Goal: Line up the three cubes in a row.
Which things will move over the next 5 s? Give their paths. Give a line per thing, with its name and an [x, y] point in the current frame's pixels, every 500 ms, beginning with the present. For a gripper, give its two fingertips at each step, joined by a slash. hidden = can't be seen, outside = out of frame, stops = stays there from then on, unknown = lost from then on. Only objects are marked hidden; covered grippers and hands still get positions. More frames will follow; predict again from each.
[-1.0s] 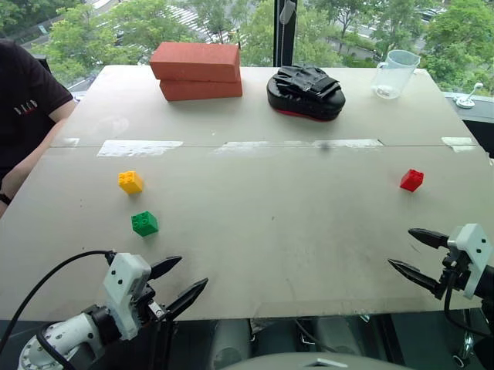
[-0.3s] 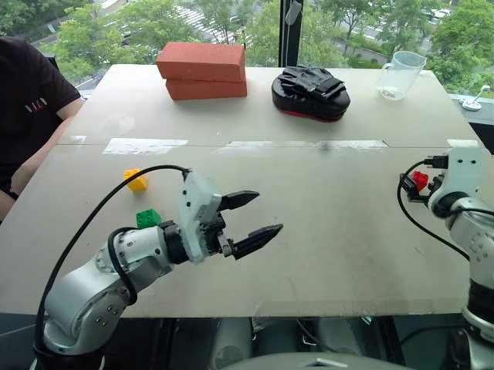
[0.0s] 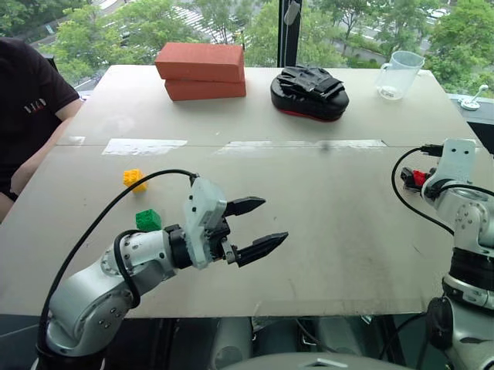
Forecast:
red cube: [418, 181] [415, 179] [325, 167] [313, 185] [309, 192] [306, 195] [306, 197] [309, 197] stops
green cube: [148, 220] [148, 220] [139, 227] [142, 225] hidden hidden [148, 221] [172, 204] [197, 188] [233, 190] [253, 191]
yellow cube: [135, 180] [135, 180] [123, 185] [128, 183] [129, 183] [129, 183] [130, 182] [134, 180] [138, 177] [137, 177] [134, 177]
left gripper: [266, 200]/[289, 233] [264, 200]/[287, 234] [247, 218]/[269, 252] [228, 224]/[251, 259] [221, 224]/[244, 261] [211, 222]/[235, 258] [196, 218]/[221, 244] [202, 200]/[224, 219] [208, 183]/[226, 194] [234, 182]/[247, 197] [257, 184]/[261, 201]
right gripper: [433, 170]/[404, 170] [421, 173]/[406, 180] [324, 156]/[316, 174] [310, 174]/[308, 192] [304, 182]/[304, 201] [300, 183]/[301, 205] [297, 176]/[300, 208] [305, 175]/[304, 212] [313, 175]/[308, 217] [334, 183]/[322, 225] [366, 198]/[348, 237]

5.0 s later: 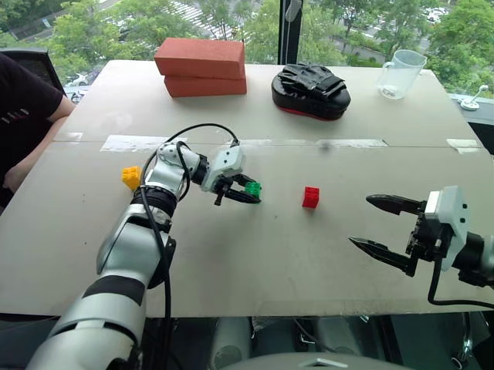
yellow cube: [134, 177] [136, 177] [136, 177] hidden [138, 174] [137, 175] [182, 171] [216, 172] [218, 181] [219, 189] [217, 192]
left gripper: [257, 184]/[261, 201] [263, 185]/[267, 201] [266, 184]/[269, 200] [246, 157]/[249, 185] [114, 164]/[150, 160] [122, 177]/[151, 176] [172, 174]/[189, 177] [209, 175]/[218, 183] [210, 180]/[217, 191] [212, 186]/[216, 199] [201, 192]/[209, 207]
right gripper: [366, 198]/[348, 237] [369, 200]/[351, 240] [368, 198]/[350, 238] [366, 195]/[350, 235] [335, 163]/[327, 207] [326, 168]/[324, 212] [333, 172]/[329, 215] [340, 177]/[332, 220] [347, 180]/[338, 224] [354, 184]/[345, 228] [366, 190]/[353, 231]

